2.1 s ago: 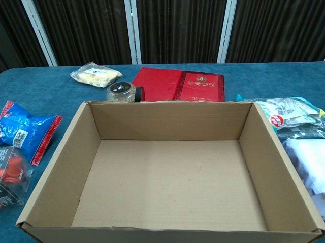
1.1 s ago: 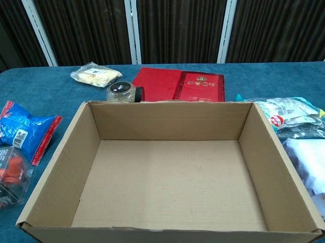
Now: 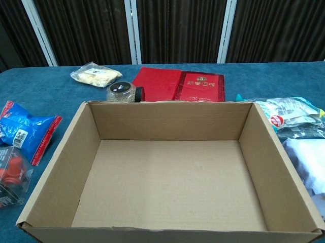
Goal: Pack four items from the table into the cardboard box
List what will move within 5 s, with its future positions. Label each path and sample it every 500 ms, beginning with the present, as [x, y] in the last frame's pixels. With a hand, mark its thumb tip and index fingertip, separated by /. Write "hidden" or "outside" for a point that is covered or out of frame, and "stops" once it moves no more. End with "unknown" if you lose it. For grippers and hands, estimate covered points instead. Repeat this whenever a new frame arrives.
clear box of coffee capsules: [8, 177] [10, 176] [11, 128] [32, 43] [98, 112] [120, 144] [118, 141] stops
blue snack bag with red edges: [23, 132] [23, 132] [23, 132] [23, 132] [23, 132] [23, 132] [23, 132] [23, 132] [25, 131] [28, 130] [30, 99]
left robot hand: outside outside outside outside [73, 114]/[101, 50] [52, 112]/[81, 59] [0, 90]/[21, 51] [0, 124]/[7, 91] [2, 133]/[23, 112] [12, 133]/[29, 113] [11, 102]/[28, 80]

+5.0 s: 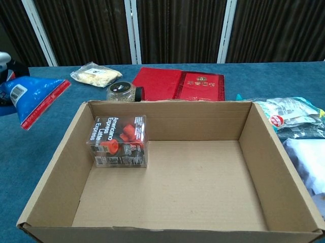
blue snack bag with red edges: [30, 99] [83, 69] [127, 134] [145, 189] stops
lavender face towel pack: [316, 175] [316, 175] [316, 175] [316, 175] [316, 175] [316, 175] [316, 175] [316, 166] [312, 120] [287, 65] [209, 100]
left robot hand: [11, 102]/[28, 80] [56, 75]/[81, 35] [86, 111]/[120, 57] [88, 133]/[128, 59] outside outside outside outside outside outside outside

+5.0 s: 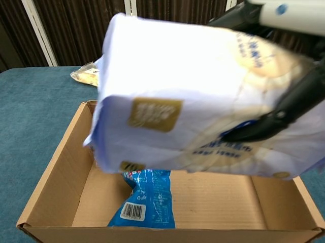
lavender face towel pack: [209, 100] [208, 133] [215, 154] [227, 156] stops
teal and clear plastic bag: hidden [288, 117] hidden [288, 117] [288, 117] [288, 117] [288, 117] [288, 117] [289, 117] [295, 118] [291, 86]
right robot hand: [222, 138]/[201, 38] [199, 160]/[182, 85] [203, 175]/[174, 91] [212, 137]/[178, 44] [237, 89]/[210, 6] [290, 49]/[285, 4] [301, 78]/[284, 29] [295, 115]/[276, 76] [292, 128]/[273, 95] [291, 129]/[278, 103] [280, 98]/[275, 65]

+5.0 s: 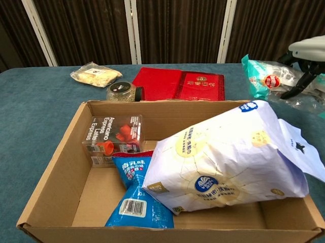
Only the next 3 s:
teal and clear plastic bag: [291, 86] [282, 27] [206, 33] [168, 115] [155, 135] stops
right robot hand: [280, 98]/[275, 65] [270, 44]/[277, 3] [197, 50]/[193, 0] [172, 107]/[137, 48] [191, 79]/[152, 5] [295, 54]/[300, 0] outside

